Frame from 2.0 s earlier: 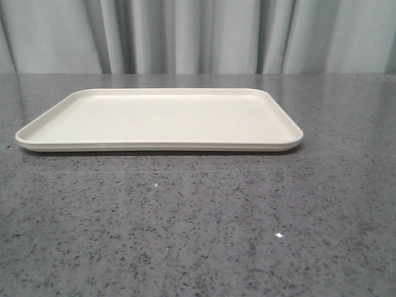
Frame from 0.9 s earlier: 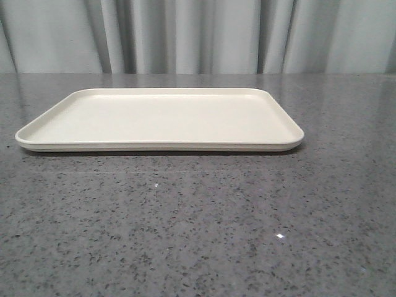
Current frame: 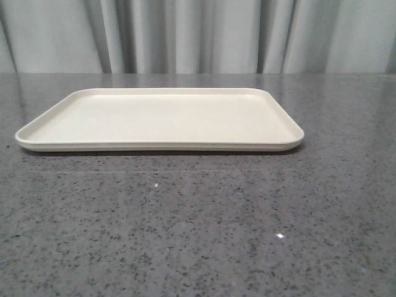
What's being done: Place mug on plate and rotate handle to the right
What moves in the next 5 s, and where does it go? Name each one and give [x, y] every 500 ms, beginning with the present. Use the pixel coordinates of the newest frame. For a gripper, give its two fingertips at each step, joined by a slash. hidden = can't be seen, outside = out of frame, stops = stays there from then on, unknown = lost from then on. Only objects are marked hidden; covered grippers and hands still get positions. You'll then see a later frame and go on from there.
white smiley mug with black handle: hidden hidden hidden hidden hidden hidden hidden [17, 4] [73, 19] [134, 48] [162, 78]

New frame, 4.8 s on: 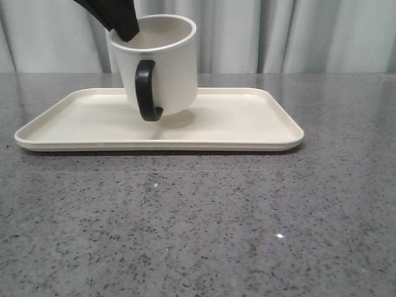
white smiley mug with black handle: [157, 66] [165, 82] [164, 84] [164, 85] [164, 87] stops
left gripper: [129, 41]/[118, 38] [139, 58]/[126, 55] [140, 57]/[125, 56] [142, 57]/[124, 57] [143, 57]/[123, 57] outside outside outside outside outside outside

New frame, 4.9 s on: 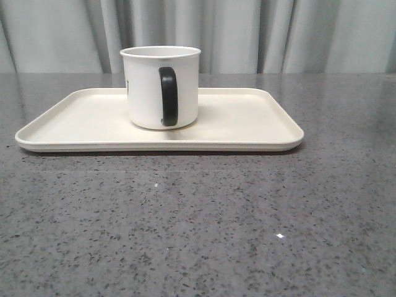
white smiley mug with black handle: [161, 87] [161, 87] [161, 87] [161, 87] [161, 87] [161, 87] [161, 87] [162, 89] [171, 80] [177, 46] [180, 51]
right gripper: outside outside outside [183, 30]/[213, 19] [182, 32]/[213, 21] [179, 49]/[209, 40] [174, 72]/[202, 64] [181, 75]/[196, 71] [186, 59]/[197, 53] [174, 22]/[183, 16] [163, 26]/[170, 19]

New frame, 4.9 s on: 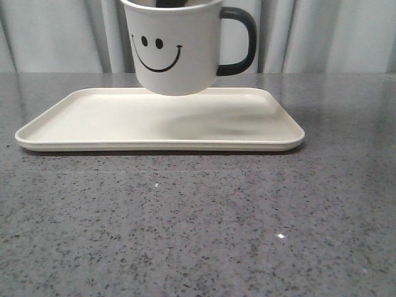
white smiley mug with black handle: [181, 43] [173, 83] [170, 90] [168, 90] [165, 90] [160, 90] stops
right gripper: [165, 17]/[171, 11] [157, 61]/[165, 54] [154, 70]/[162, 63] [151, 70]/[159, 64] [148, 71]/[156, 64] [143, 71]/[151, 64] [142, 71]/[151, 64] [143, 71]/[152, 64] [146, 72]/[155, 65] [146, 72]/[156, 65] [142, 67]/[154, 58]

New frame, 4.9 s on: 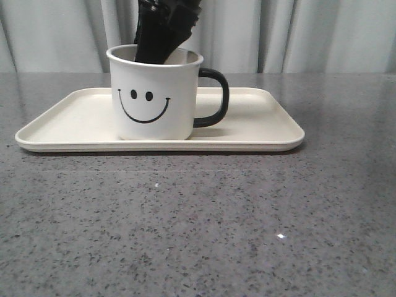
right gripper: [144, 72]/[156, 64] [135, 46]/[145, 37] outside outside outside outside outside outside outside outside outside

